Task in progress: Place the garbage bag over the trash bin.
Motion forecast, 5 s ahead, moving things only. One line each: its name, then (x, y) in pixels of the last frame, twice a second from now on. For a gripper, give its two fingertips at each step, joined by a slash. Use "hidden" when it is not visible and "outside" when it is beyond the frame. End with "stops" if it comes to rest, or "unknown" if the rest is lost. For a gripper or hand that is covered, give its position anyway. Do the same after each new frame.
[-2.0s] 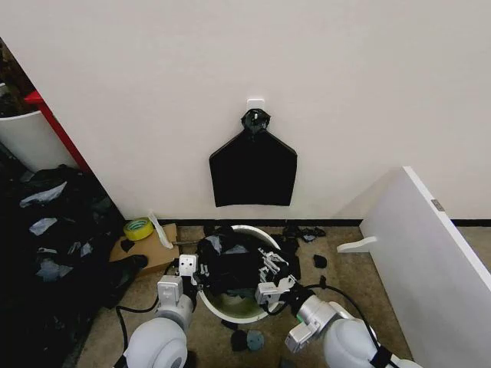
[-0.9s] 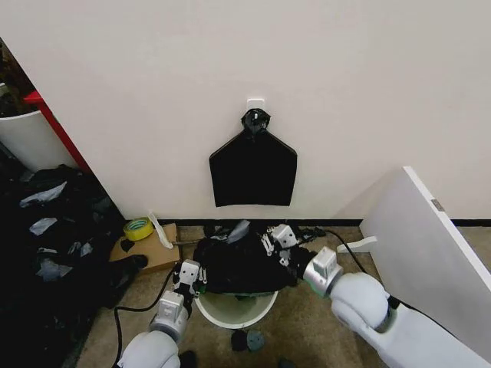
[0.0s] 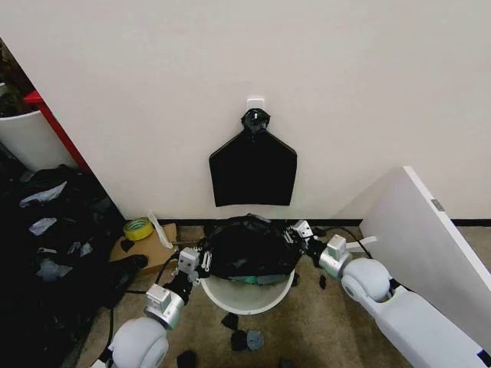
black garbage bag: (249, 249) (240, 241) (242, 237) (234, 227) (232, 219) (232, 219) (233, 217) (233, 216) (232, 220) (234, 225) (231, 224)
white trash bin: (248, 267) (237, 251) (239, 248) (234, 239) (233, 233) (233, 234) (234, 233) (233, 232) (232, 229) stops
robot's left gripper: (214, 237)/(215, 238) (205, 224)/(206, 224) (205, 223)/(205, 223) (196, 220)/(197, 220) (194, 221)/(195, 221) (194, 221)/(194, 221) (194, 220)/(195, 219) (194, 219)/(195, 219) (193, 218)/(193, 218) stops
robot's right gripper: (274, 224)/(274, 224) (272, 232)/(272, 233) (297, 208)/(284, 213) (302, 214)/(276, 207) (278, 255)/(254, 243) (264, 253)/(243, 239) (256, 244)/(246, 238) (252, 238)/(252, 238) (256, 253)/(256, 253) (257, 285)/(257, 285) (250, 278)/(248, 278)

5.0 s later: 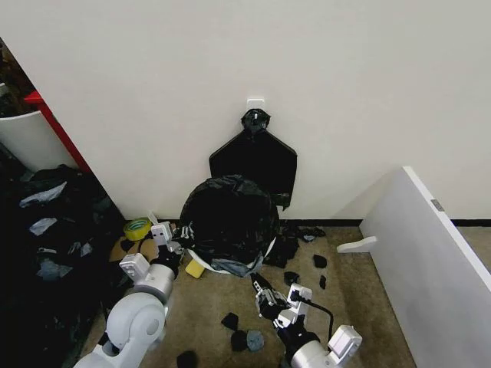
robot's right gripper: (250, 278)/(248, 278) (256, 283)/(242, 275) (260, 260)/(237, 258) (267, 256)/(245, 246) (260, 268)/(236, 257) (251, 262)/(239, 257) (245, 264)/(245, 264) (239, 272)/(239, 271) (242, 266)/(242, 266) (245, 266)/(234, 264) (249, 269)/(233, 261)

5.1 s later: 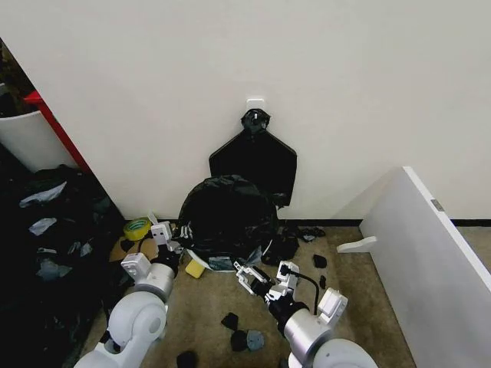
black garbage bag: (229, 222) (229, 222) (230, 222) (230, 222) (230, 222) (229, 221) (232, 220) (235, 219) (236, 215) (240, 215) (247, 217)
white trash bin: (229, 225) (229, 225) (229, 226) (229, 226) (229, 226) (229, 225) (232, 222) (235, 219) (237, 216) (240, 216) (247, 218)
robot's left gripper: (190, 216)/(190, 216) (190, 216)/(190, 216) (190, 216)/(191, 216) (191, 216)/(191, 216) (191, 217)/(191, 216) (190, 215)/(190, 215) (193, 213)/(194, 213) (196, 207)/(196, 207) (196, 206)/(197, 206) (198, 207)/(198, 207) (201, 209)/(201, 209)
robot's right gripper: (250, 268)/(232, 259) (244, 263)/(235, 259) (241, 260)/(241, 259) (243, 260)/(235, 256) (244, 259)/(233, 252) (240, 258)/(240, 258) (239, 266)/(239, 266) (249, 271)/(249, 271) (257, 262)/(257, 262) (263, 252)/(263, 252) (269, 241)/(269, 241)

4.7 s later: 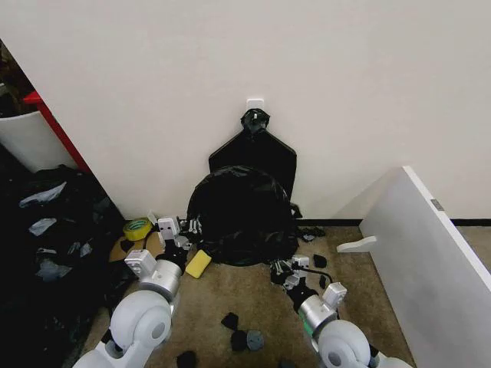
black garbage bag: (242, 216) (251, 217) (247, 222) (242, 226) (244, 232) (246, 235) (247, 235) (249, 235) (250, 239) (253, 246) (259, 256)
white trash bin: (241, 217) (250, 218) (246, 224) (241, 228) (243, 234) (246, 236) (247, 236) (249, 236) (250, 241) (253, 247) (259, 256)
robot's left gripper: (198, 207)/(199, 207) (206, 210)/(206, 210) (206, 211)/(207, 211) (202, 217)/(203, 217) (206, 222)/(206, 222) (209, 225)/(209, 225) (210, 224)/(210, 224) (212, 223)/(212, 223) (212, 226)/(213, 226) (213, 231)/(213, 230) (225, 236)/(226, 236)
robot's right gripper: (264, 250)/(264, 250) (269, 247)/(269, 247) (296, 244)/(288, 244) (329, 239)/(303, 233) (305, 212)/(276, 218) (275, 213)/(262, 221) (261, 225)/(261, 225) (260, 222)/(260, 222) (254, 234)/(254, 234) (254, 237)/(254, 237) (242, 237)/(242, 237)

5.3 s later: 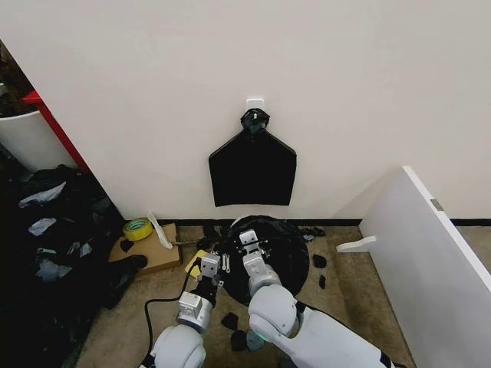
black garbage bag: (263, 261) (264, 262) (264, 261) (270, 262) (269, 260) (269, 261) (270, 263) (271, 264) (262, 257) (256, 263) (250, 284)
white trash bin: (263, 261) (264, 262) (264, 261) (270, 262) (269, 260) (269, 261) (270, 263) (271, 264) (262, 257) (256, 263) (250, 285)
robot's left gripper: (229, 240)/(229, 240) (229, 241)/(230, 241) (228, 236)/(228, 236) (232, 237)/(233, 237) (231, 236)/(232, 237) (232, 239)/(232, 240) (232, 238)/(232, 238) (234, 240)/(234, 240) (225, 236)/(226, 236) (218, 249)/(218, 249) (214, 280)/(214, 280)
robot's right gripper: (247, 229)/(247, 229) (260, 230)/(260, 230) (247, 251)/(247, 251) (263, 255)/(263, 255) (254, 247)/(254, 247) (269, 233)/(268, 233) (257, 238)/(257, 238) (258, 246)/(258, 246) (246, 242)/(239, 245) (264, 197)/(235, 216) (297, 179)/(257, 193)

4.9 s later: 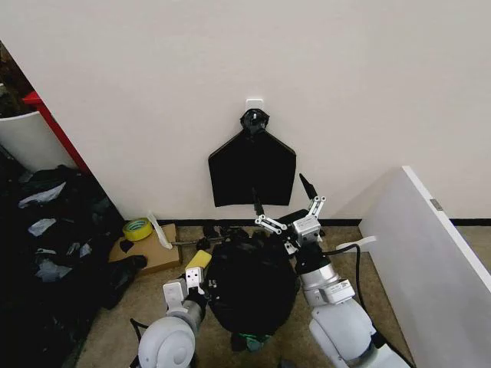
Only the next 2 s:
robot's left gripper: (215, 278)/(215, 278) (206, 281)/(212, 279) (196, 266)/(218, 261) (172, 231)/(206, 228) (120, 213)/(163, 211)
robot's right gripper: (297, 177)/(257, 192) (294, 184)/(255, 198) (297, 186)/(260, 199) (322, 190)/(283, 197) (370, 211)/(329, 214)

